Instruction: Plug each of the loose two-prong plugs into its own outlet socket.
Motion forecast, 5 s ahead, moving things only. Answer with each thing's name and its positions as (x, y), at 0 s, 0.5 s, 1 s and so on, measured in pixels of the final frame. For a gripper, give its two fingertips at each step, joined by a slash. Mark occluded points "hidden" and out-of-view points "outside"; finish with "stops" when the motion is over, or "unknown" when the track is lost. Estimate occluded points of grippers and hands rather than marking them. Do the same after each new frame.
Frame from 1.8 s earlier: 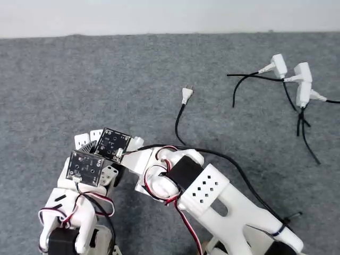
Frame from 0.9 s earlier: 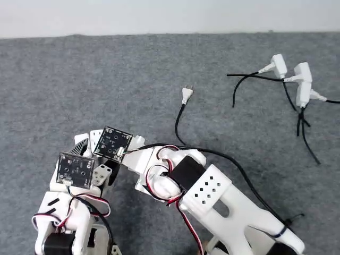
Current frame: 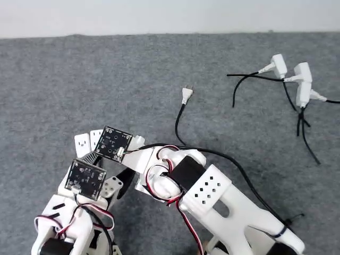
left gripper: (104, 149)/(137, 167) (92, 140)/(122, 158) (95, 140)/(123, 158) (86, 141)/(118, 158) (98, 143)/(128, 162) (110, 146)/(137, 166) (91, 149)/(118, 162) (53, 153)/(79, 153) (15, 157)/(41, 143) (0, 167)/(14, 146) (0, 159)/(29, 142)
right gripper: (112, 160)/(115, 153) (115, 160)/(118, 153) (118, 159)/(121, 152) (117, 160)/(120, 152) (119, 160)/(122, 153) (121, 161)/(125, 153) (115, 158)/(118, 150) (104, 153)/(107, 145) (93, 148)/(95, 140) (86, 150)/(87, 142) (85, 139)/(87, 131)

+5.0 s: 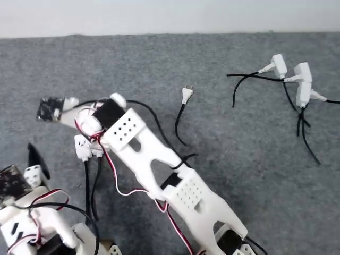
left gripper: (0, 159)/(29, 142) (28, 141)/(65, 135) (34, 142)/(69, 137) (38, 151)/(72, 143) (31, 151)/(63, 139) (35, 150)/(67, 139) (40, 149)/(71, 139) (42, 148)/(74, 139) (35, 152)/(66, 141) (18, 161)/(45, 146) (0, 170)/(24, 152)
right gripper: (85, 139)/(87, 131) (71, 142)/(73, 134) (67, 142)/(69, 134) (67, 145)/(70, 130) (97, 147)/(104, 130) (112, 166)/(118, 149) (126, 184)/(133, 167) (133, 200)/(139, 183) (129, 208)/(135, 191) (130, 210)/(135, 193) (130, 211)/(134, 194)

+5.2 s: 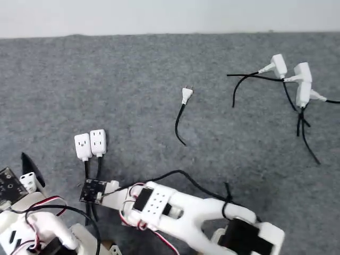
white two-prong plug with black cord: hidden (157, 212) (150, 204) hidden hidden hidden hidden hidden hidden hidden hidden
left gripper: (0, 170)/(22, 152) (0, 170)/(22, 152) (0, 170)/(22, 152) (31, 158)/(58, 148) (66, 150)/(95, 153) (99, 146)/(125, 168) (101, 146)/(126, 167) (103, 145)/(127, 167) (104, 145)/(129, 167) (80, 142)/(110, 159) (97, 141)/(124, 165)
right gripper: (130, 210)/(134, 193) (131, 206)/(133, 197) (126, 198)/(128, 191) (119, 186)/(121, 178) (114, 178)/(117, 170) (114, 177)/(117, 170) (115, 175)/(117, 168) (115, 174)/(117, 166) (116, 170)/(119, 163) (114, 167)/(117, 159) (113, 165)/(116, 158)

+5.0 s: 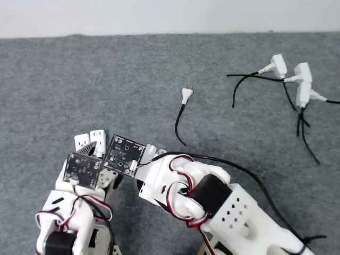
left gripper: (97, 141)/(124, 165) (92, 143)/(123, 166) (94, 144)/(125, 166) (93, 144)/(124, 165) (89, 143)/(121, 164) (90, 144)/(122, 165) (95, 145)/(125, 167) (99, 146)/(128, 169) (99, 146)/(129, 169) (100, 145)/(130, 169) (104, 148)/(134, 168)
right gripper: (113, 165)/(116, 158) (112, 165)/(115, 158) (113, 165)/(116, 157) (114, 164)/(117, 157) (114, 164)/(117, 156) (114, 164)/(117, 156) (114, 164)/(117, 157) (114, 164)/(118, 156) (115, 163)/(118, 156) (113, 162)/(116, 154) (108, 158)/(111, 150)

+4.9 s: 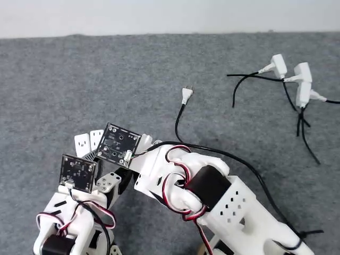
left gripper: (104, 148)/(134, 168) (103, 147)/(132, 167) (49, 150)/(82, 146) (19, 166)/(36, 151) (0, 176)/(7, 154) (0, 177)/(5, 155) (3, 171)/(18, 148) (11, 157)/(44, 139) (22, 149)/(56, 140) (26, 151)/(58, 141) (17, 159)/(45, 142)
right gripper: (108, 158)/(112, 150) (108, 157)/(111, 150) (101, 152)/(104, 145) (90, 146)/(92, 139) (84, 146)/(84, 138) (85, 151)/(84, 144) (81, 147)/(80, 139) (68, 143)/(68, 136) (61, 146)/(61, 139) (60, 145)/(61, 138) (65, 147)/(65, 139)

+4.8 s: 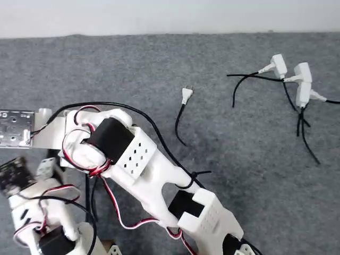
white two-prong plug with black cord: hidden hidden hidden hidden hidden hidden hidden (186, 165) (180, 193) (171, 239) (169, 249)
white outlet socket with straight black cord: (85, 160) (85, 160) (85, 160) (85, 160) (85, 160) (85, 160) (85, 160) (85, 160) (87, 168) (91, 179) (91, 193)
white outlet socket with curved black cord: (98, 157) (98, 157) (98, 157) (98, 157) (98, 157) (98, 157) (98, 157) (98, 157) (101, 168) (105, 186) (109, 202)
left gripper: (21, 156)/(53, 141) (11, 164)/(32, 144) (0, 173)/(12, 147) (0, 173)/(12, 147) (0, 173)/(12, 147) (7, 155)/(21, 133) (18, 126)/(37, 111) (29, 97)/(52, 90) (56, 112)/(81, 111) (94, 156)/(119, 161) (81, 147)/(109, 149)
right gripper: (59, 147)/(60, 139) (73, 147)/(73, 140) (86, 148)/(85, 140) (86, 150)/(85, 142) (86, 150)/(85, 143) (105, 153)/(106, 146) (137, 159)/(140, 152) (169, 165)/(174, 158) (186, 174)/(191, 167) (193, 183)/(197, 178) (194, 185)/(198, 181)

